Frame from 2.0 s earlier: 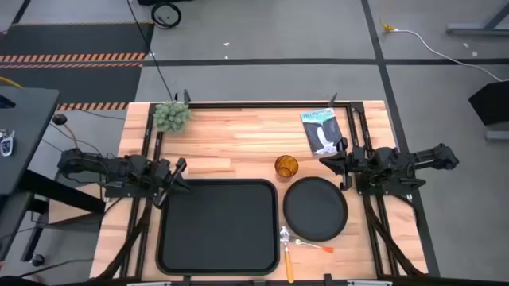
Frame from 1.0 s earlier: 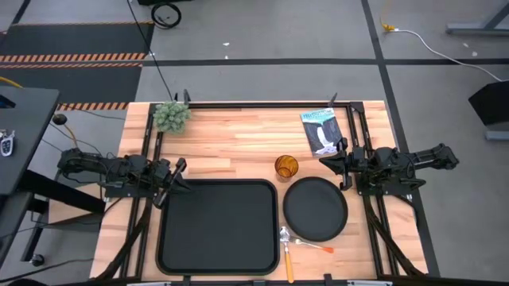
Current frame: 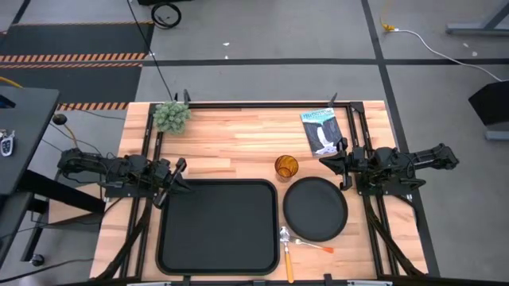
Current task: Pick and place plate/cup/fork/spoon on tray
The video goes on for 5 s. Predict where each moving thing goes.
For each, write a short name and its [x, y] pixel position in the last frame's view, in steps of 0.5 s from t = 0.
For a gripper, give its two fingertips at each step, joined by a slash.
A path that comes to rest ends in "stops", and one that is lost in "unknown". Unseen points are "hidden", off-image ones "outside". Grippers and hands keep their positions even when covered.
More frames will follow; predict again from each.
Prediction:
left gripper: [192, 190]/[191, 191] [192, 190]/[191, 191] [192, 178]/[192, 180] [197, 154]/[197, 155] [214, 151]/[214, 153] [232, 149]/[232, 151] [253, 150]/[253, 151] [274, 160]/[274, 162] [281, 161]/[281, 164] [283, 160]/[282, 170] [282, 164]/[280, 175]

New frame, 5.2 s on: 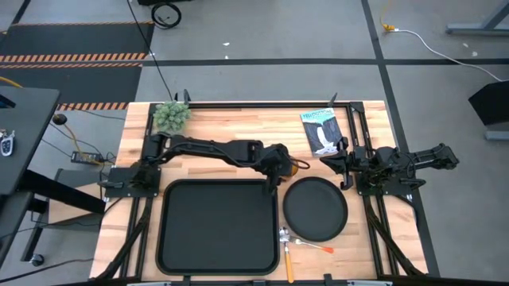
amber glass cup: [286, 168] [286, 168] [285, 167] [282, 166] [280, 162] [279, 160] hidden [269, 191] stops
left gripper: [282, 165]/[279, 176] [281, 167]/[278, 178] [280, 170]/[277, 177] [277, 171]/[276, 174] [276, 166]/[274, 170] [275, 164]/[274, 168] [269, 180]/[268, 183] [265, 194]/[263, 197] [265, 198]/[263, 201] stops

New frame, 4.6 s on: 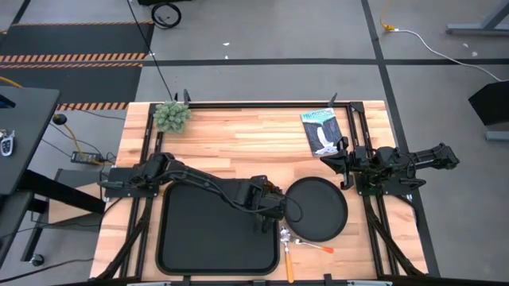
left gripper: [264, 199]/[262, 203] [262, 199]/[260, 203] [261, 198]/[258, 204] [262, 196]/[257, 207] [265, 199]/[260, 211] [273, 207]/[266, 218] [280, 215]/[272, 225] [286, 218]/[278, 228] [290, 220]/[282, 230] [294, 222]/[286, 232] [296, 225]/[289, 233]

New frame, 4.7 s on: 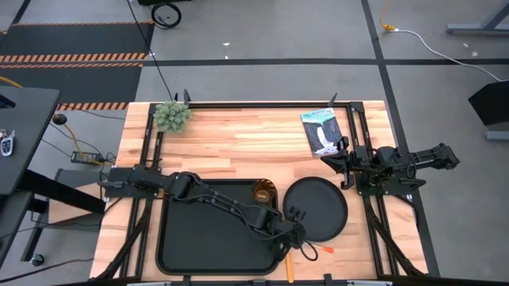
round black plate: [315, 209] [317, 210] [319, 211] [313, 212] [295, 214] [270, 200] [246, 193] [219, 196] [213, 225] [230, 236] [240, 239]
left gripper: [296, 223]/[288, 233] [296, 226]/[290, 233] [296, 228]/[292, 233] [290, 232]/[287, 235] [274, 238]/[271, 241] [252, 227]/[250, 231] [232, 222]/[230, 225] [209, 227]/[207, 230] [204, 251]/[202, 255] [215, 259]/[212, 263] [221, 261]/[219, 265]

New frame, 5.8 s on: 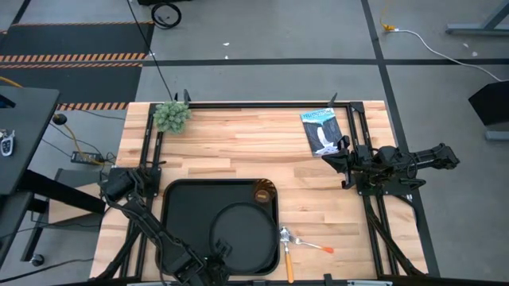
left gripper: [223, 257]/[220, 261] [223, 256]/[216, 264] [227, 251]/[220, 260] [230, 242]/[225, 253] [232, 235]/[229, 244] [233, 235]/[232, 238] [228, 233]/[227, 235] [223, 226]/[223, 229] stops
right gripper: [321, 156]/[321, 158] [321, 156]/[321, 158] [321, 156]/[321, 158] [321, 156]/[321, 158] [322, 156]/[322, 157] [322, 159]/[322, 161] [318, 174]/[319, 175] [307, 198]/[308, 200] [302, 217]/[303, 219] [301, 232]/[302, 235] [302, 236]/[302, 240]

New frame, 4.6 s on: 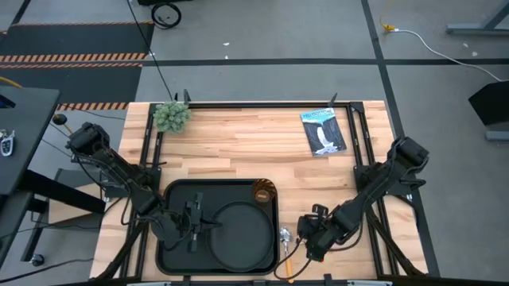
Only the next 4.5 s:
orange-handled fork: [311, 245] [311, 245] [311, 245] [311, 245] [311, 245] [311, 245] hidden hidden hidden [274, 245]
right gripper: [301, 234]/[302, 238] [302, 237]/[302, 241] [305, 237]/[304, 246] [306, 236]/[304, 248] [308, 239]/[306, 249] [308, 241]/[306, 247] [305, 242]/[305, 245] [307, 241]/[306, 243] [290, 242]/[289, 245] [272, 244]/[272, 246]

